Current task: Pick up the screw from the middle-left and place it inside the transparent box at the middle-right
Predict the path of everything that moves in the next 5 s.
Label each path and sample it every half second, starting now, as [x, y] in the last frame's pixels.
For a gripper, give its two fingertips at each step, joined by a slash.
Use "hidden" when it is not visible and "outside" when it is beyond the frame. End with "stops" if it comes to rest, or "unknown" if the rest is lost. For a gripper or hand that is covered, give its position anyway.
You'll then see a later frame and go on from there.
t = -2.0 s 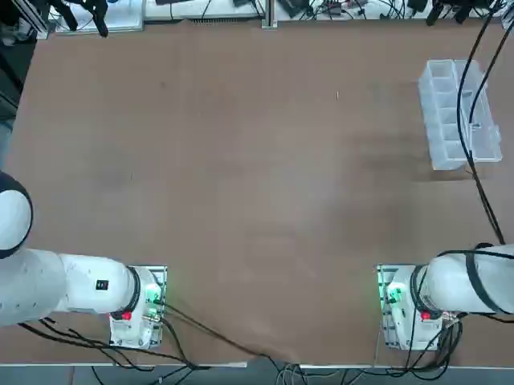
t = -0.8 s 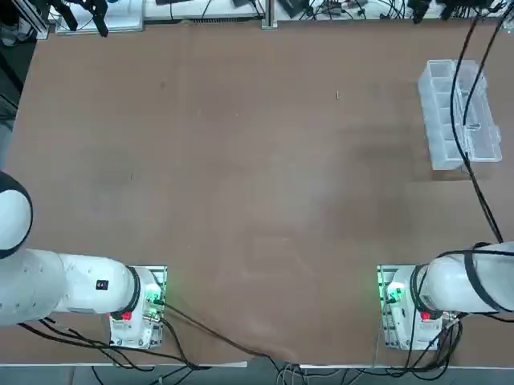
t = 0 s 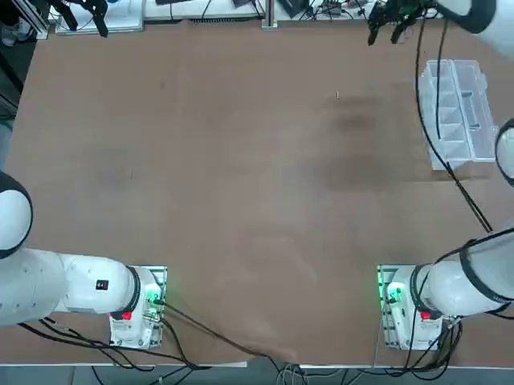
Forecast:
right gripper: [370, 44]/[394, 43] [355, 59]/[375, 57] [344, 77]/[363, 75] [341, 86]/[358, 84] [338, 85]/[355, 85] [334, 86]/[350, 87] [332, 89]/[347, 90] [331, 92]/[347, 93] stops

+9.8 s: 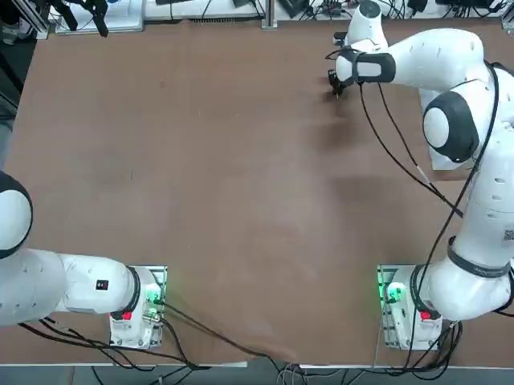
small metal screw: [337, 95] [338, 95] [343, 85] [348, 75] [382, 63] [418, 65] [439, 71] [444, 81] [444, 87] [442, 91] [441, 95]
right gripper: [335, 95]/[339, 95] [336, 95]/[340, 95] [341, 85]/[345, 85] [346, 75]/[350, 75] [380, 62]/[385, 62] [416, 64]/[421, 64] [437, 70]/[441, 70] [443, 80]/[447, 80] [443, 85]/[450, 83] [442, 88]/[453, 84] [441, 91]/[456, 85]

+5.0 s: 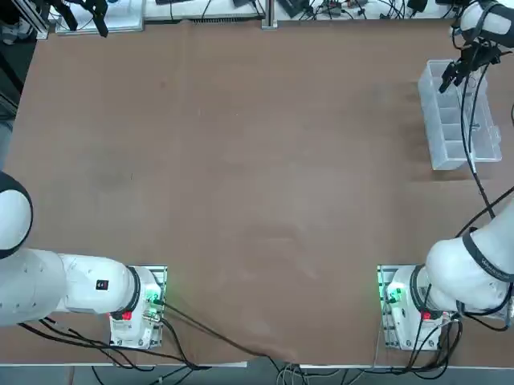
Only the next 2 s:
right gripper: [441, 91]/[456, 85] [453, 64]/[472, 55] [473, 19]/[495, 12] outside outside

